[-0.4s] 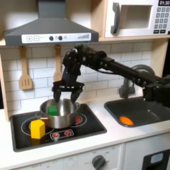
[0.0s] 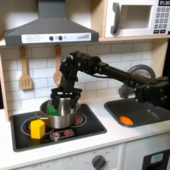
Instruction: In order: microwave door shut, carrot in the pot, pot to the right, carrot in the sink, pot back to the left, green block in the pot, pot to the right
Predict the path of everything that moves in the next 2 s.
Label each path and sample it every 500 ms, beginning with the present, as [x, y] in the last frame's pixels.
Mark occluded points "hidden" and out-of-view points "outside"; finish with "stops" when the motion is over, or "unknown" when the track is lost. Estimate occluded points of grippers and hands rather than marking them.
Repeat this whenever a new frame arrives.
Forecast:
silver metal pot: [59, 113] [59, 113] [63, 113] [73, 112] [83, 111]
green block: [53, 112] [53, 112] [57, 112] [67, 111] [77, 111]
gripper: [63, 105] [63, 109] [67, 110] [77, 109] [87, 111]

